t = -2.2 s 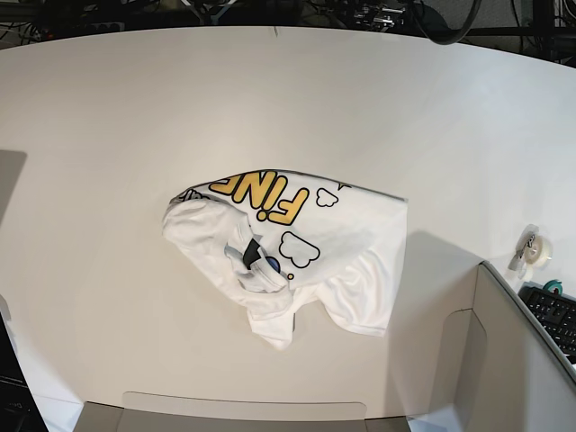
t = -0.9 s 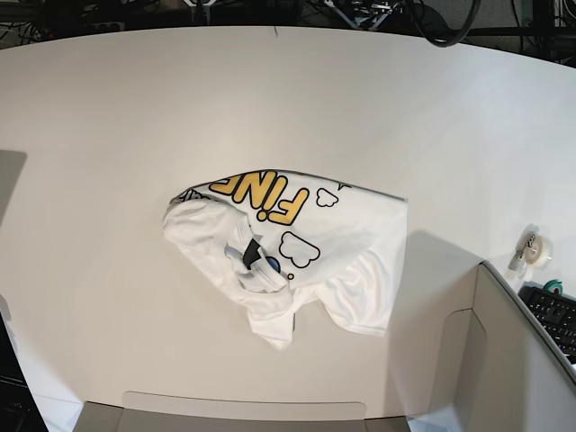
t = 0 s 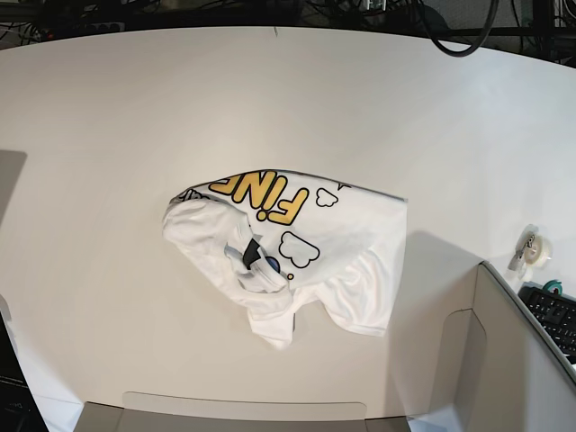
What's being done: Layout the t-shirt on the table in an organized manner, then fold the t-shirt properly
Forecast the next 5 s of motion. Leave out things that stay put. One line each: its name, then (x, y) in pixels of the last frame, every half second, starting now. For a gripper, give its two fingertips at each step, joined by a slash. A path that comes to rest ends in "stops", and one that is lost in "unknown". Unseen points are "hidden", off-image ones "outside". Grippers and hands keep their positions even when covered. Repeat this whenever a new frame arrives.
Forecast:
robot's left gripper: outside outside (363, 20)/(362, 20) (405, 69)/(403, 69) (392, 138)/(390, 138) (297, 163)/(296, 162) (308, 169)/(290, 159) (323, 177)/(305, 168) stops
robot's right gripper: outside outside (157, 14)/(157, 14) (140, 65)/(140, 65) (88, 138)/(88, 138) (113, 195)/(101, 195) (159, 227)/(147, 231) (189, 210)/(163, 219) (203, 221)/(174, 238) (216, 205)/(190, 223) (208, 220)/(207, 220)

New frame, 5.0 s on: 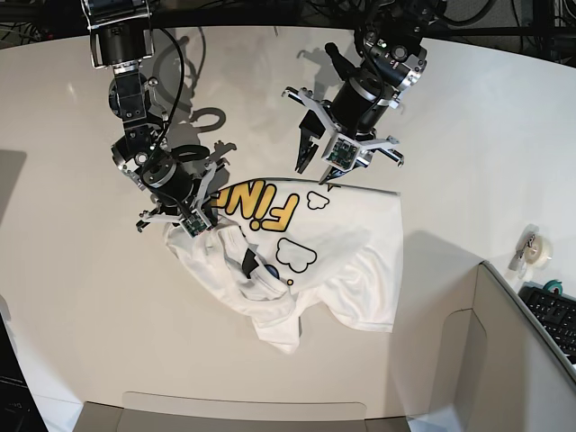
white printed t-shirt: (292, 252) (288, 252) (270, 224) (268, 223) (265, 217) (264, 214) (264, 214) (263, 214) (268, 222) (276, 235) (295, 269)
robot's left gripper: (324, 177)/(307, 167) (324, 176)/(306, 167) (316, 184)/(297, 175) (304, 188)/(286, 179) (242, 224)/(220, 217) (237, 219)/(219, 220) (231, 232)/(214, 234) (224, 216)/(208, 219) (207, 234)/(205, 234) (267, 310)/(266, 311) (354, 382)/(353, 383)
robot's right gripper: (208, 220)/(207, 220) (151, 252)/(150, 252) (144, 122)/(144, 122) (160, 129)/(159, 130) (156, 100)/(156, 100) (159, 95)/(158, 96) (159, 96)/(158, 96) (159, 96)/(158, 97) (157, 117)/(156, 118) (156, 204)/(155, 205) (187, 299)/(186, 300)

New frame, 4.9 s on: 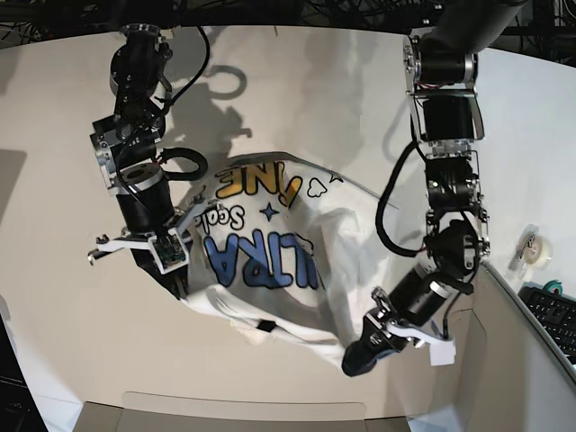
white printed t-shirt: (290, 255) (311, 321) (311, 366) (316, 390) (346, 386) (378, 374) (391, 368) (374, 369) (357, 369) (343, 369) (342, 369)
robot's left gripper: (340, 359)/(340, 360) outside outside outside outside outside outside outside outside outside outside
robot's right gripper: (171, 279)/(170, 280) (205, 385)/(204, 385) outside outside outside (233, 407)/(215, 415) (333, 318)/(311, 339) (353, 347)/(329, 365) (343, 374)/(318, 390) (339, 396)/(312, 411) (302, 413)/(274, 424)

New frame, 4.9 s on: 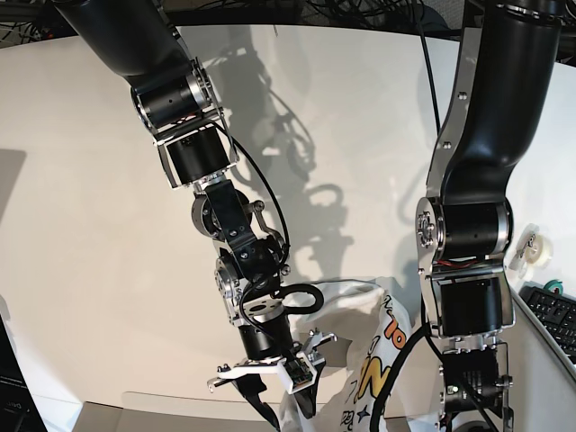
white printed t-shirt: (342, 369) (340, 369) (339, 369) (340, 369) (340, 369) (342, 369) (345, 369) (347, 369) (347, 369) (347, 369) (325, 339)
robot's right gripper: (301, 410)/(273, 421) (292, 423)/outside (273, 418)/(245, 426) (274, 412)/(246, 420) (275, 404)/(248, 413) (276, 398)/(249, 403) (306, 388)/(279, 397) (326, 381)/(300, 391) (330, 396)/(304, 407) (317, 402)/(315, 403) (240, 388)/(237, 389)

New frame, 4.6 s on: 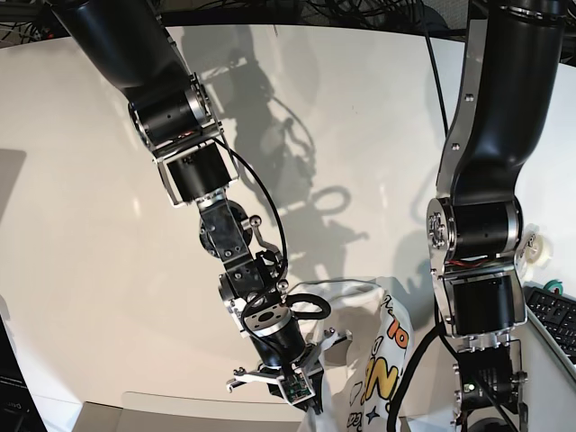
white printed t-shirt: (347, 369) (319, 332) (294, 297) (277, 274) (261, 251) (251, 236) stops
robot's left gripper: outside outside outside (360, 332)/(357, 340) (218, 264)/(209, 270) (214, 243)/(202, 245) (189, 253)/(176, 254) (201, 273)/(181, 276) (210, 255)/(190, 256) (205, 257)/(185, 260) (203, 250)/(185, 254)
robot's right gripper: (314, 404)/(312, 405) (228, 368)/(225, 369) (143, 342)/(141, 342) (169, 199)/(167, 200) (169, 113)/(168, 113) (164, 90)/(162, 90) (179, 84)/(177, 84) stops

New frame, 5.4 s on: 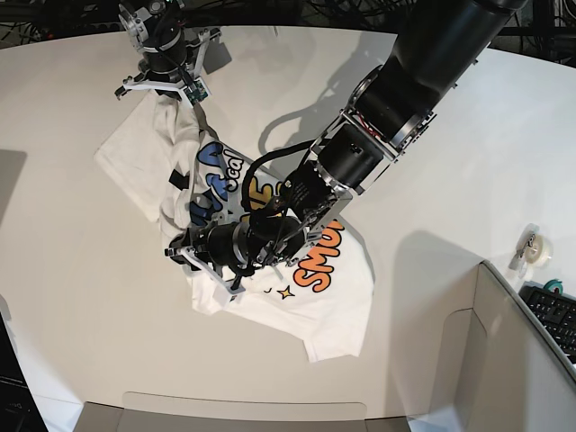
white printed t-shirt: (250, 235) (249, 254) (262, 301) (301, 355) (328, 382) (324, 391) (320, 391) (315, 391) (344, 384) (378, 367) (356, 351)
robot's left gripper: (178, 253)/(177, 254) (173, 345)/(172, 345) (314, 424)/(314, 425) outside outside outside outside outside outside outside outside
robot's right gripper: (181, 83)/(179, 84) (174, 164)/(173, 164) (165, 312)/(163, 312) (211, 409)/(209, 409) outside outside outside outside outside outside (319, 358)/(316, 359)

